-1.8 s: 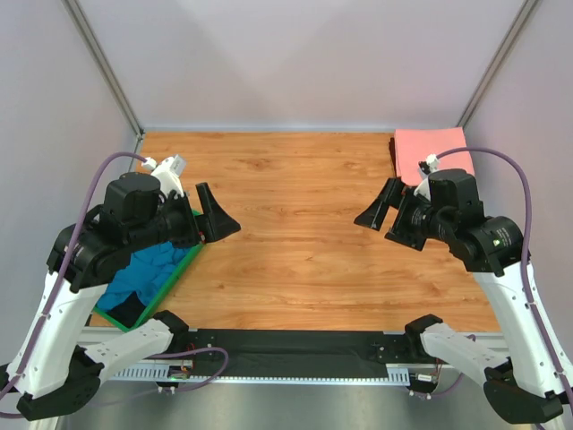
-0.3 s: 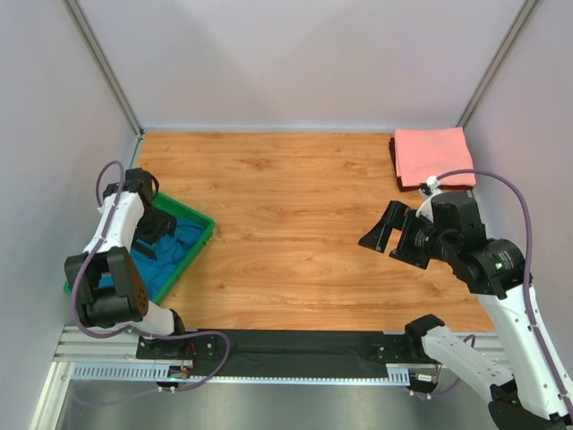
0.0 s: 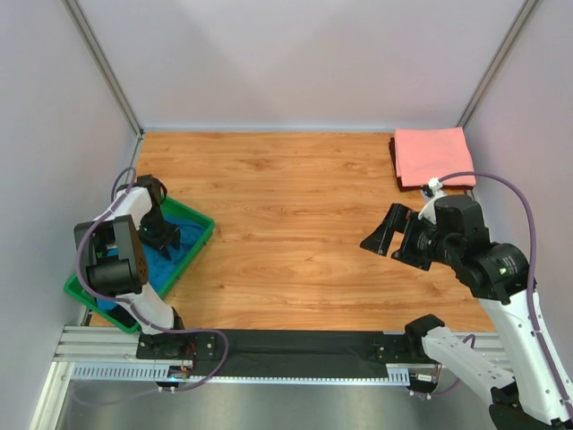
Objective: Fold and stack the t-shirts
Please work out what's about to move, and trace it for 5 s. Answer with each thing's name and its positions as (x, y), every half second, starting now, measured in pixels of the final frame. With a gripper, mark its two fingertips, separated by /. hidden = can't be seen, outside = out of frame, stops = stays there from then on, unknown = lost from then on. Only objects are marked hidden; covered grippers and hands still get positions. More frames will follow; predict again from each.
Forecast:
blue t-shirt: (148, 262) (147, 193) (244, 172) (304, 255) (304, 255) (304, 251) (304, 236) (334, 234) (359, 247) (358, 255) (360, 255)
robot's left gripper: (169, 258)/(175, 250) (149, 166)/(149, 166) (248, 165)/(248, 165) (257, 261)/(274, 253) (248, 280)/(267, 275) (251, 280)/(268, 276) (266, 255)/(266, 255) (242, 177)/(242, 177) (254, 211)/(255, 211) (282, 260)/(293, 257) (322, 274)/(326, 274)
robot's right gripper: (362, 244)/(391, 254) (362, 239)/(391, 249) (362, 226)/(390, 237) (350, 251)/(376, 262) (317, 264)/(334, 268) (296, 271)/(308, 272) (312, 255)/(312, 255) (383, 186)/(383, 186) (389, 218)/(389, 218) (402, 246)/(402, 246) (399, 249)/(399, 249)

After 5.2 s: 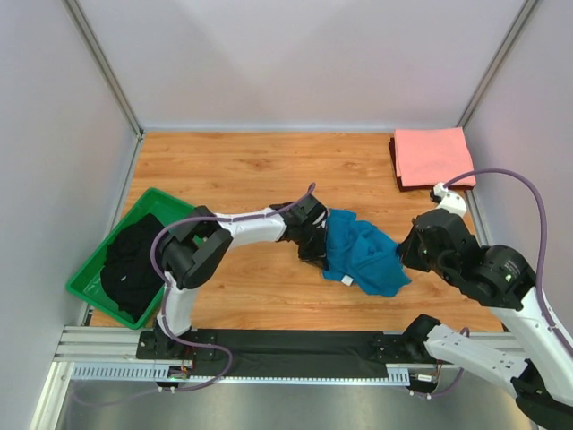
blue t-shirt: (361, 254) (335, 173) (324, 220) (313, 261) (310, 262) (310, 262) (312, 240) (312, 224) (308, 221) (309, 223) (312, 227)
robot's left gripper: (328, 268)/(328, 268) (298, 128)/(298, 128) (269, 240)/(269, 240) (250, 276)/(259, 274) (264, 264)/(276, 262) (263, 289)/(273, 288) (290, 217)/(299, 215) (264, 235)/(277, 233) (293, 272)/(305, 270) (298, 276)/(302, 276) (287, 275)/(287, 275)
robot's right gripper: (399, 248)/(399, 248) (406, 135)/(406, 135) (391, 253)/(391, 253) (370, 295)/(370, 295) (362, 294)/(362, 294) (358, 288)/(358, 288) (356, 280)/(356, 280) (341, 284)/(341, 284) (341, 264)/(357, 267) (354, 257)/(368, 263) (356, 258)/(360, 260)

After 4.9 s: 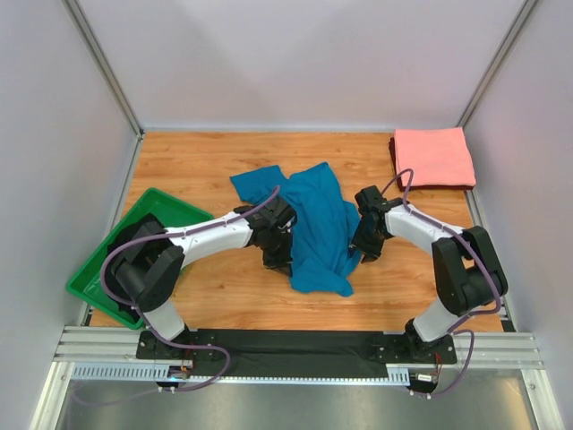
blue t-shirt: (310, 224) (317, 233) (315, 238) stops
robot's left gripper: (291, 275)/(291, 275) (270, 276)/(270, 276) (240, 265)/(250, 264) (270, 256)/(284, 253) (271, 296)/(282, 296) (259, 287)/(275, 284) (259, 274)/(274, 265) (266, 263)/(280, 259) (274, 274)/(288, 275) (271, 278)/(285, 280) (264, 271)/(280, 275)
robot's right gripper: (352, 256)/(362, 261) (379, 259)/(379, 259) (370, 283)/(373, 285) (367, 280)/(373, 283) (362, 277)/(369, 280) (362, 271)/(369, 274) (362, 272)/(370, 275) (364, 267)/(371, 271) (387, 237)/(397, 245) (384, 224)/(393, 233) (381, 225)/(388, 233)

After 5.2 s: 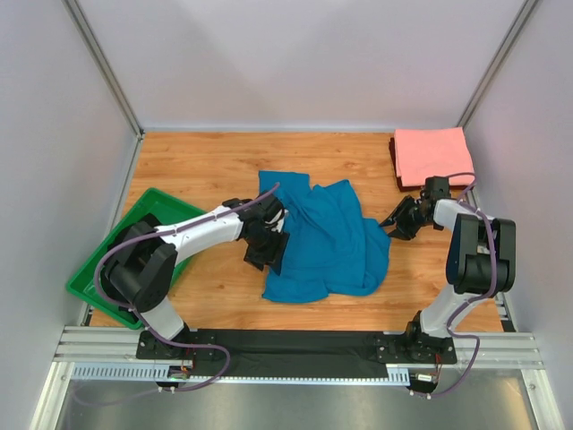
blue t-shirt: (319, 240) (319, 240) (326, 242) (353, 252) (352, 253) (350, 250) (342, 233) (341, 232) (331, 228) (321, 224) (321, 224)
robot's left gripper: (264, 270)/(280, 273) (279, 278)/(282, 278) (271, 263)/(271, 263) (264, 241)/(264, 241) (276, 272)/(295, 272) (286, 271)/(302, 271) (249, 226)/(263, 223) (312, 245)/(325, 243) (285, 234)/(298, 232) (279, 231)/(292, 229) (278, 231)/(292, 229)
robot's right gripper: (380, 226)/(388, 234) (380, 228)/(387, 235) (396, 242)/(396, 242) (433, 263)/(433, 263) (416, 278)/(416, 278) (395, 266)/(395, 266) (369, 217)/(369, 217) (388, 201)/(401, 210) (376, 200)/(387, 208) (366, 209)/(378, 218) (359, 219)/(367, 226)

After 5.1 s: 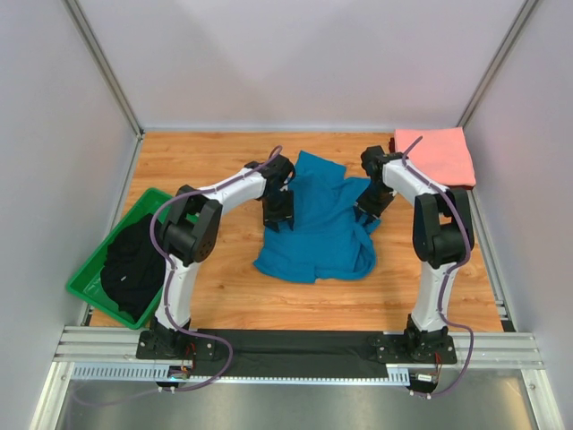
blue t-shirt: (321, 224) (326, 225) (332, 235) (333, 237) (333, 237) (328, 226) stops
robot's left gripper: (278, 231)/(292, 229) (276, 233)/(289, 231) (272, 231)/(285, 230) (261, 221)/(278, 219) (255, 271)/(272, 268) (253, 257)/(270, 254) (254, 242)/(271, 237) (257, 244)/(273, 241) (253, 247)/(269, 244) (244, 224)/(255, 215) (247, 228)/(252, 222)
robot's right gripper: (360, 220)/(366, 225) (394, 224)/(394, 224) (425, 275)/(428, 277) (419, 266)/(429, 275) (413, 269)/(423, 280) (407, 238)/(418, 250) (416, 252)/(424, 261) (414, 274)/(419, 283) (417, 274)/(421, 283) (415, 273)/(415, 273) (409, 275)/(409, 275)

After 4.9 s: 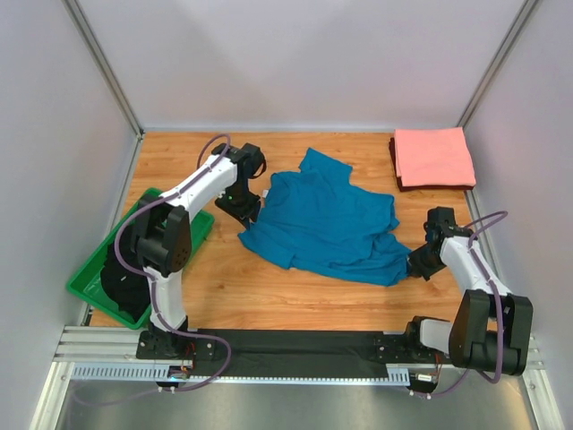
blue t-shirt: (326, 227) (326, 227) (326, 225) (325, 218) (324, 212) (324, 186) (327, 190) (331, 228) (325, 227) (319, 226) (318, 236)
robot's left gripper: (247, 228)/(253, 222) (247, 223)/(254, 215) (246, 230)/(253, 223) (249, 230)/(253, 225) (246, 193)/(246, 193) (192, 120)/(192, 120) (164, 116)/(164, 116) (205, 94)/(205, 94) (195, 42)/(195, 42) (214, 204)/(214, 204) (213, 251)/(213, 251)
robot's right gripper: (409, 274)/(409, 274) (409, 275)/(409, 275) (409, 275)/(409, 275) (409, 277)/(409, 277) (427, 232)/(427, 232) (479, 140)/(479, 140) (530, 161)/(530, 161) (468, 120)/(468, 120) (509, 62)/(509, 62) (448, 210)/(448, 210) (455, 260)/(455, 260)

